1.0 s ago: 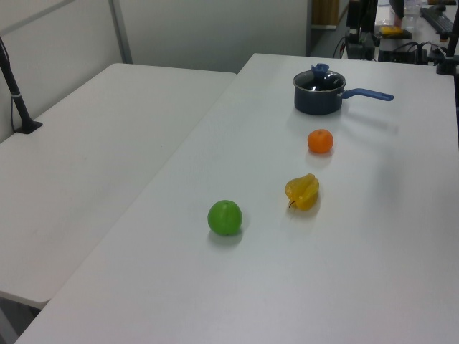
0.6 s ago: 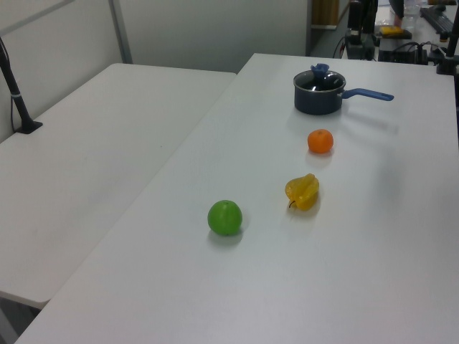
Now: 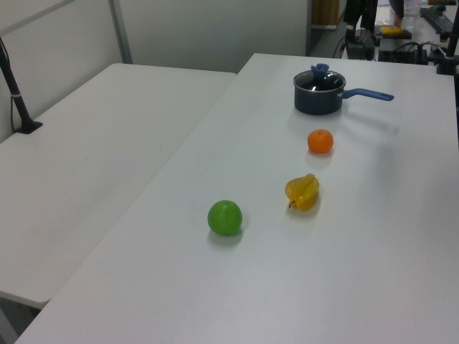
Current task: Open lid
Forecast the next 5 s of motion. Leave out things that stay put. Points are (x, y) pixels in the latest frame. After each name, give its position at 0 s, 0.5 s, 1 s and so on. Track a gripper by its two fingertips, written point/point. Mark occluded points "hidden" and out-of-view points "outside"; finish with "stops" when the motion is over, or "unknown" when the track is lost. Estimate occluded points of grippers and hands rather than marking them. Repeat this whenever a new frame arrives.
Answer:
glass lid with blue knob: (320, 79) (320, 79) (320, 79) (320, 79) (320, 79) (320, 79) (319, 72) (307, 72) (283, 102) (275, 143) (268, 160)
black robot gripper: (349, 30)/(364, 29) (334, 39)/(350, 32) (319, 58)/(336, 49) (314, 68)/(333, 59) (315, 74)/(331, 65) (316, 76)/(327, 68) (316, 69)/(325, 63) (303, 68)/(313, 62) (278, 97)/(288, 90) (270, 139)/(280, 131) (263, 157)/(273, 149)

